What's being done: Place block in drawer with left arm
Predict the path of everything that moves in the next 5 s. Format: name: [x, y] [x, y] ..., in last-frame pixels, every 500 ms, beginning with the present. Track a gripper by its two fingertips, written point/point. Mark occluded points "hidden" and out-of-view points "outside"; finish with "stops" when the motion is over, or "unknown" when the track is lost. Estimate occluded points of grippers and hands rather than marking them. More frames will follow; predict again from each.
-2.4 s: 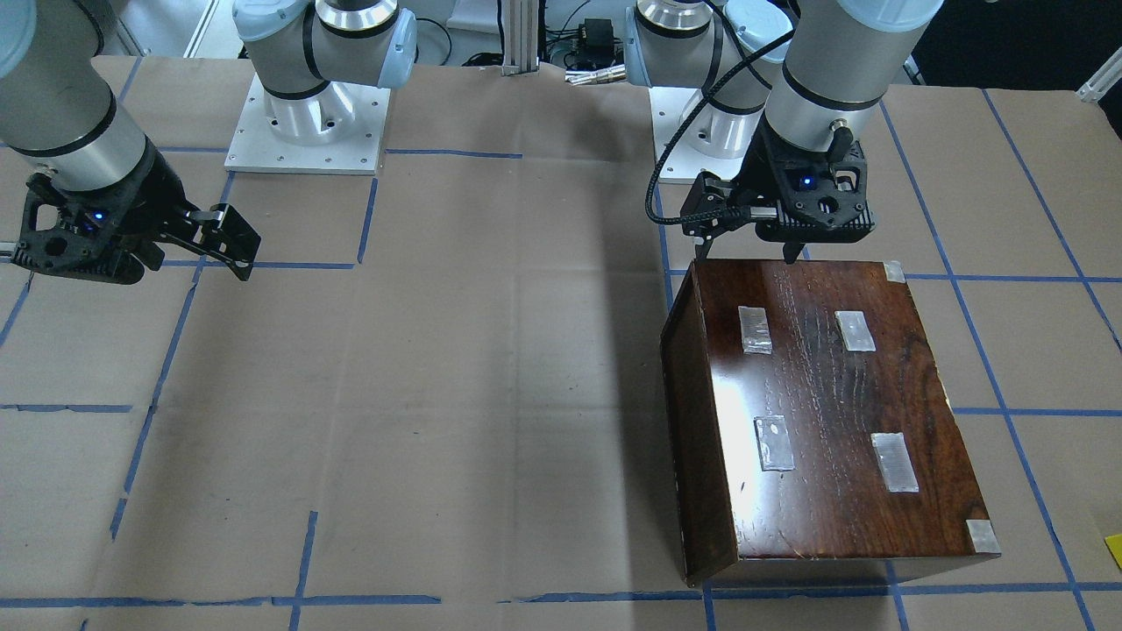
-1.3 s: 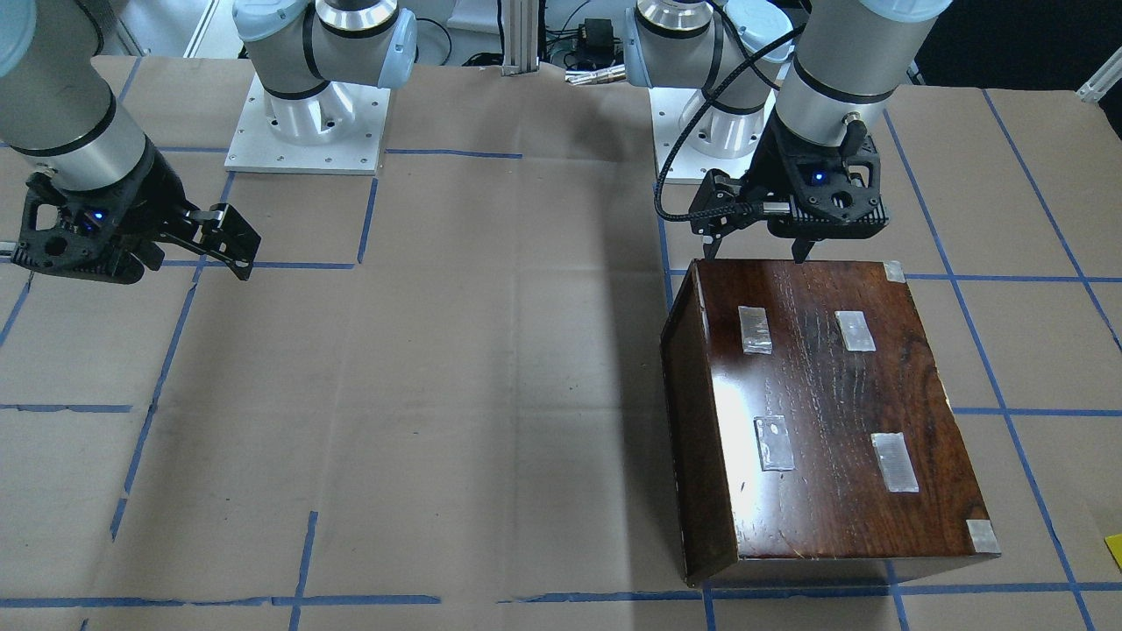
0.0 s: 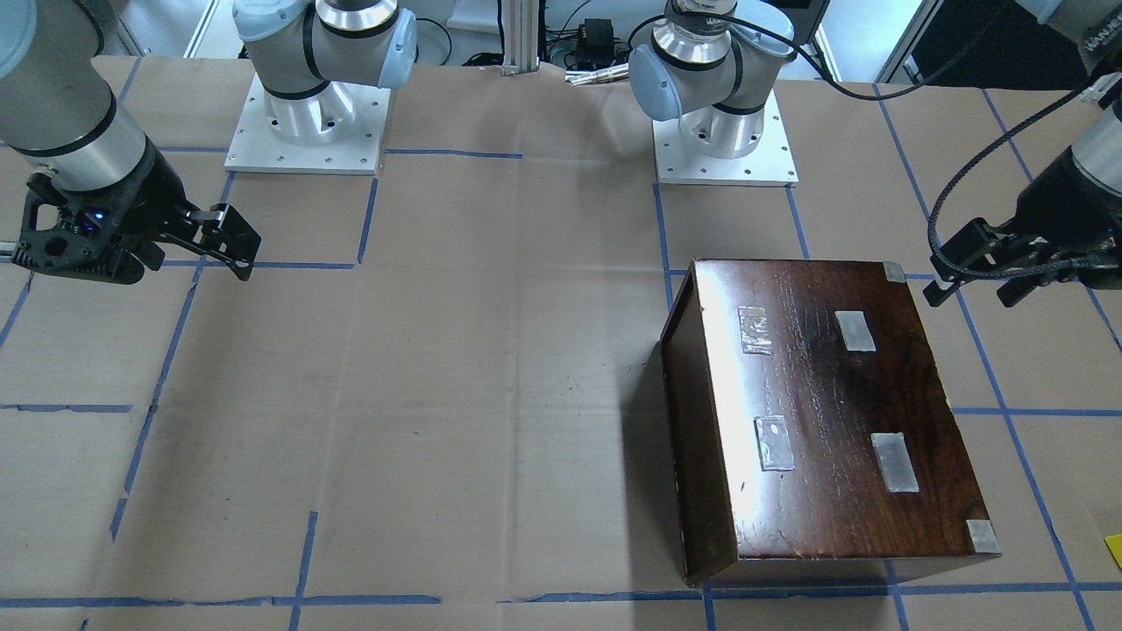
wooden drawer: hidden hidden hidden hidden hidden hidden hidden hidden hidden [869, 416] [900, 416]
robot's left gripper: [997, 302]/[929, 301] [1044, 335]/[986, 328] [1031, 350]/[981, 338] [1000, 363]/[954, 350] [979, 381]/[936, 368] [968, 399]/[924, 385] [969, 405]/[926, 392] [965, 411]/[922, 398] [979, 414]/[935, 402] [1002, 409]/[958, 399] [1036, 409]/[993, 400]

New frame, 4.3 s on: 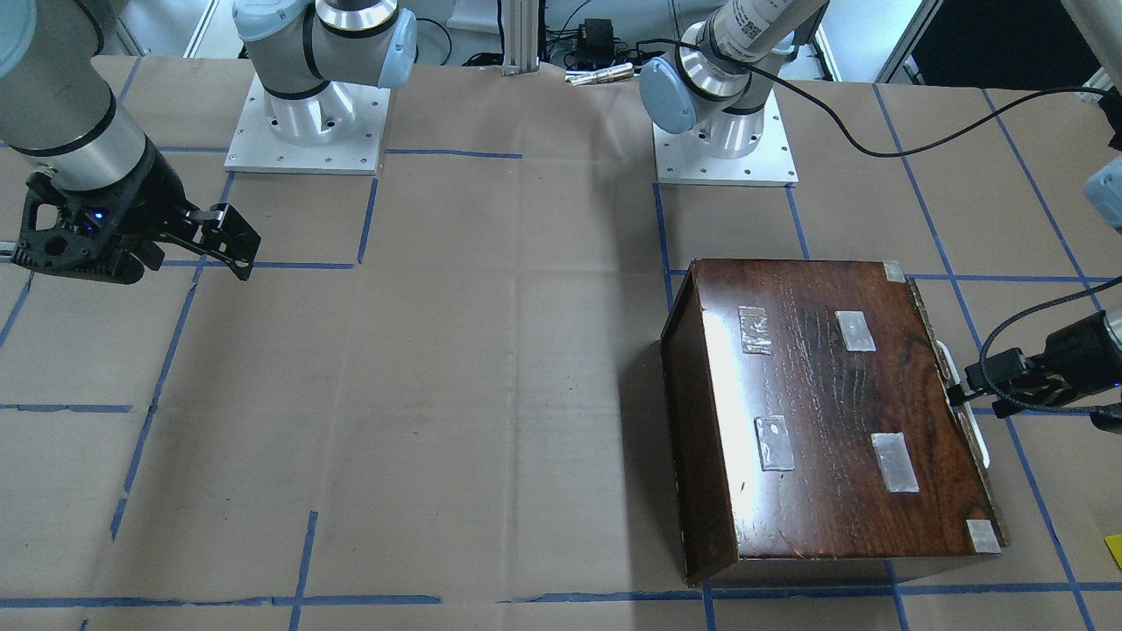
wooden drawer: [857, 415] [889, 416] [920, 417] [940, 417] stops
robot's left gripper: [992, 411]/[947, 400] [1022, 408]/[979, 398] [1058, 413]/[1014, 405] [1080, 416]/[1034, 408] [1106, 411]/[1056, 403] outside outside outside outside outside outside/[1120, 559]

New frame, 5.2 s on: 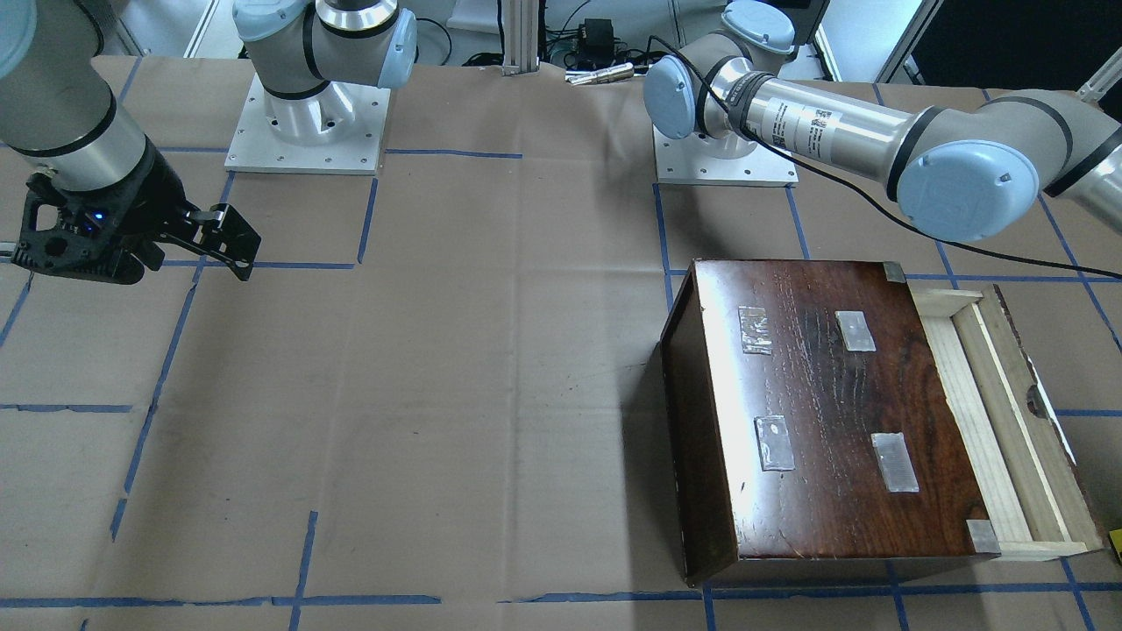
yellow block: [1120, 545] hidden hidden hidden hidden [1036, 363] [1008, 364] [980, 364] [971, 378] [966, 395] [969, 403]
robot's left gripper: outside outside outside outside outside/[1092, 374] [1032, 372]/[990, 371] [983, 366]/[942, 366] [978, 376]/[938, 375] [981, 383]/[941, 383] [995, 383]/[945, 384] [1026, 376]/[956, 378]

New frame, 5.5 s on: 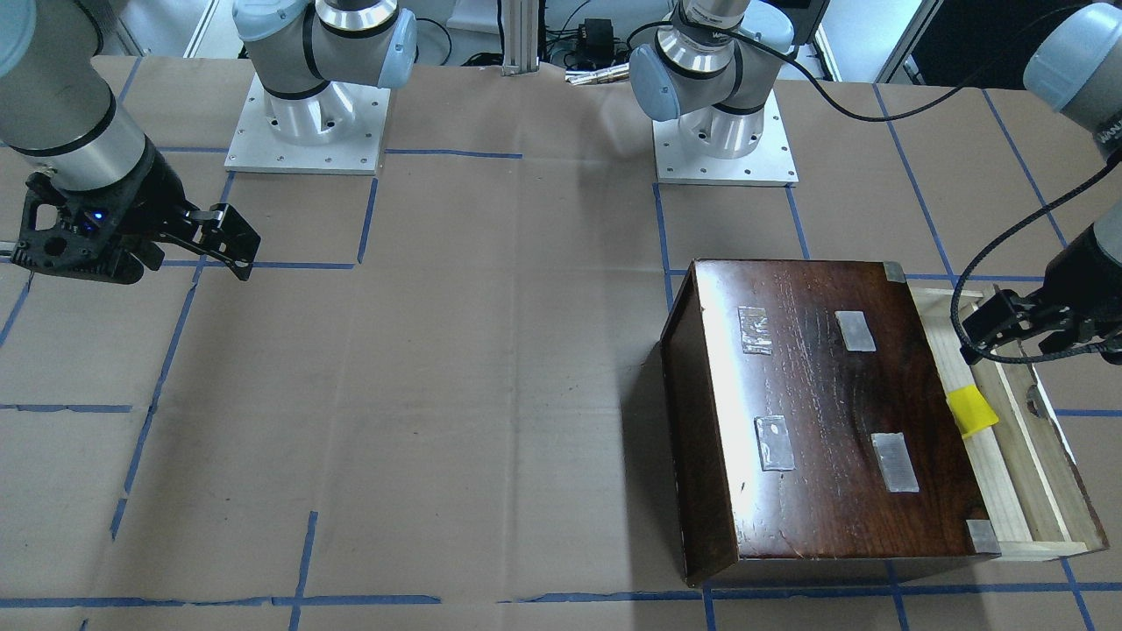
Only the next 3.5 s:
robot's left gripper: [1039, 356]/[967, 360] [1012, 304]/[939, 310] [920, 282]/[845, 292] [822, 268]/[745, 278] [779, 252]/[699, 254] [783, 243]/[702, 236] [785, 241]/[704, 233] [782, 234]/[702, 225]

